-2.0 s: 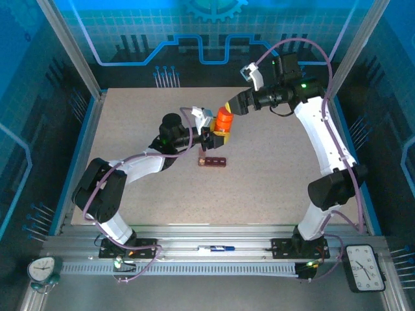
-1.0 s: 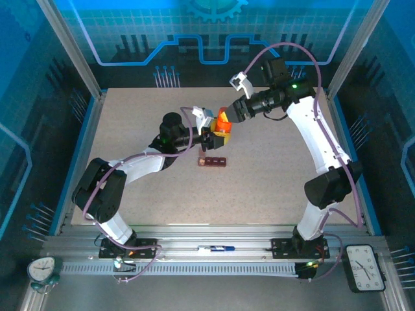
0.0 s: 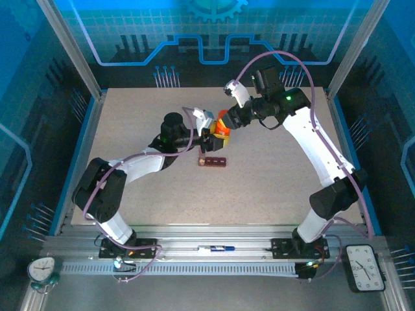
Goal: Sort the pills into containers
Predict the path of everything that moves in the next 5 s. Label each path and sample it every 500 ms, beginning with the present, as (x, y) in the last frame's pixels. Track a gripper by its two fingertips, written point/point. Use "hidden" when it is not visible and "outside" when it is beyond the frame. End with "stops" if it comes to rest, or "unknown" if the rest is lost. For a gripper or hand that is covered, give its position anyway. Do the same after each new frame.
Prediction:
robot's right gripper: (222, 121)/(229, 115) (219, 121)/(226, 117) (218, 119)/(225, 117) (218, 121)/(225, 118) (215, 123)/(224, 121) (217, 120)/(225, 119) (214, 117)/(229, 115) (220, 115)/(235, 111) (223, 115)/(234, 108) (221, 113)/(230, 107) (222, 111)/(227, 107)

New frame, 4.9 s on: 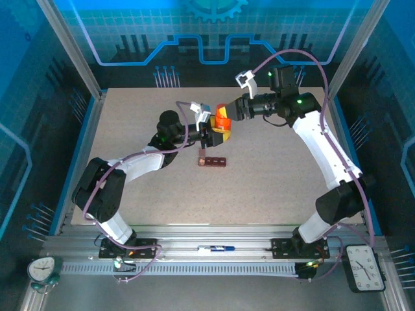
robot's right gripper: (221, 111)/(227, 107) (223, 112)/(228, 108) (223, 114)/(228, 110) (222, 115)/(228, 113) (220, 118)/(227, 117) (220, 115)/(230, 113) (224, 106)/(239, 102) (223, 111)/(233, 103) (222, 113)/(228, 107) (221, 116)/(228, 111) (218, 114)/(228, 111)

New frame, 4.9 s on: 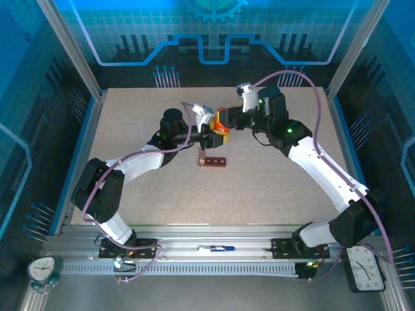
orange pill bottle: (222, 122) (223, 121) (223, 124) (223, 129) (223, 130) (222, 131) (222, 131) (221, 129) (222, 124) stops
robot's left gripper: (225, 127)/(229, 135) (225, 123)/(229, 131) (226, 128)/(229, 136) (226, 134)/(228, 142) (226, 134)/(228, 143) (226, 134)/(228, 143) (224, 135)/(227, 143) (223, 134)/(226, 142) (224, 129)/(227, 138) stops
robot's right gripper: (218, 114)/(228, 111) (218, 110)/(233, 107) (227, 100)/(240, 93) (225, 118)/(235, 109) (222, 123)/(232, 115) (222, 123)/(228, 117) (221, 123)/(228, 120) (219, 120)/(227, 118) (221, 112)/(235, 111) (224, 112)/(235, 107) (221, 116)/(229, 111)

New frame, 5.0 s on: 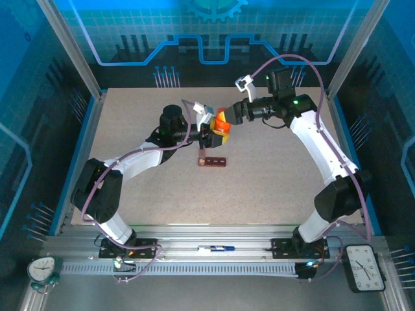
robot's right gripper: (221, 116)/(229, 111) (220, 118)/(226, 115) (217, 116)/(225, 114) (225, 113)/(239, 109) (227, 112)/(238, 106) (221, 118)/(231, 110) (221, 118)/(227, 114) (219, 119)/(227, 117) (219, 118)/(231, 114) (228, 120)/(239, 112) (225, 117)/(234, 109)

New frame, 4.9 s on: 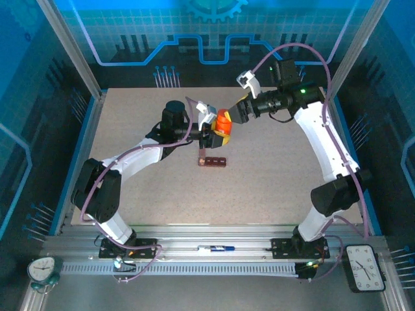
orange pill bottle: (223, 124) (223, 124) (223, 126) (222, 124) (223, 122) (223, 121) (223, 121) (224, 120) (224, 118) (227, 116) (233, 112)
robot's left gripper: (227, 129)/(229, 138) (227, 129)/(229, 138) (226, 130)/(228, 138) (225, 130)/(228, 138) (226, 126)/(229, 134) (227, 126)/(229, 134) (228, 125)/(230, 133) (227, 125)/(230, 133) (226, 123)/(229, 131) (223, 124)/(229, 141) (209, 112)/(222, 126)
robot's right gripper: (226, 115)/(235, 107) (223, 120)/(231, 113) (223, 119)/(228, 115) (221, 118)/(228, 115) (232, 120)/(245, 113) (229, 128)/(240, 121) (223, 125)/(233, 118) (218, 123)/(225, 119) (219, 120)/(224, 116) (221, 114)/(227, 113) (232, 106)/(238, 105)

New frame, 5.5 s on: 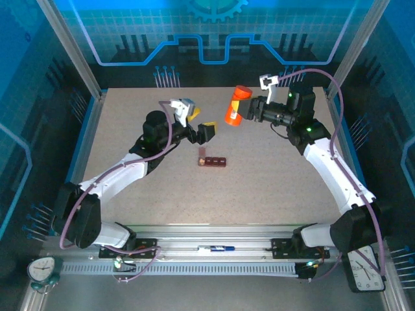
orange pill bottle: (238, 106) (237, 103) (234, 106) (224, 109) (222, 109) (223, 107) (222, 110) (221, 114) (222, 119) (225, 125) (226, 128)
robot's left gripper: (200, 111)/(216, 123) (200, 106)/(215, 120) (216, 110)/(224, 123) (222, 115)/(227, 125) (223, 116)/(226, 124) (223, 115)/(226, 122) (223, 116)/(226, 123) (220, 117)/(224, 125) (218, 121)/(223, 131) (221, 127)/(226, 137) (222, 129)/(226, 139)
robot's right gripper: (234, 103)/(240, 102) (234, 100)/(240, 98) (230, 104)/(234, 103) (222, 108)/(226, 107) (220, 109)/(224, 107) (220, 107)/(223, 106) (223, 108)/(230, 105) (250, 106)/(259, 106) (243, 100)/(253, 102) (234, 108)/(244, 110) (230, 113)/(239, 115)

